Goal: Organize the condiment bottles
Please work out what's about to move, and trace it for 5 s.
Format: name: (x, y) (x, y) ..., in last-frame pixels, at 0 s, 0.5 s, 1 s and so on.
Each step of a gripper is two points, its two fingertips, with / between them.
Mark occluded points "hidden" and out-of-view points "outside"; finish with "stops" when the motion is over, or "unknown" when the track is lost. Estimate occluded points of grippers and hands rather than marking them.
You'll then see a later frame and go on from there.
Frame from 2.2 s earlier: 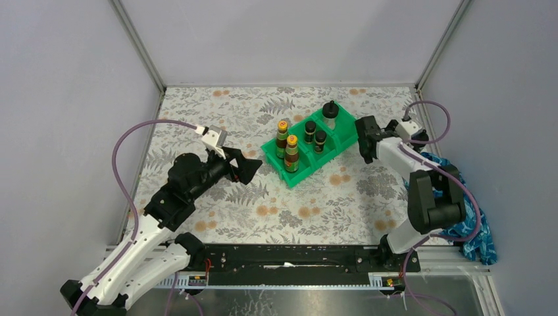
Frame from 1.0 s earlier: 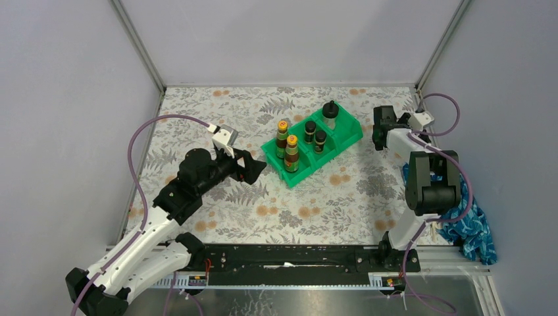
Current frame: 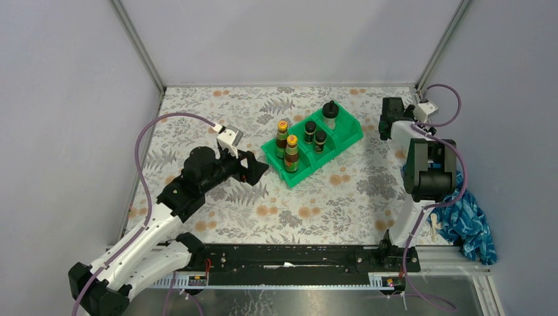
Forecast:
clear black-capped shaker bottle: hidden hidden hidden hidden hidden (379, 116) (367, 118) (351, 118) (347, 124) stops
robot's right gripper: (417, 130)/(431, 147) (415, 131)/(428, 147) (416, 129)/(426, 141) (415, 129)/(425, 140) (404, 121)/(418, 131) (382, 113)/(399, 120) (359, 108)/(377, 110) (344, 109)/(361, 107) (339, 114)/(356, 109) stops

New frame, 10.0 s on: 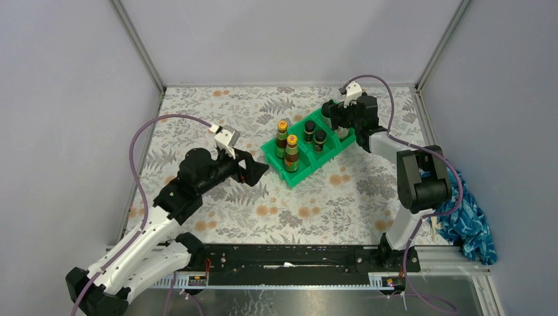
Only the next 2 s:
robot's left gripper: (252, 154)/(271, 166) (244, 106)/(268, 115) (237, 104)/(262, 105) (226, 104)/(248, 104) (228, 99)/(250, 101)
robot's right gripper: (331, 116)/(352, 109) (336, 101)/(361, 97) (358, 105)/(385, 108) (362, 114)/(387, 118) (380, 100)/(404, 107)

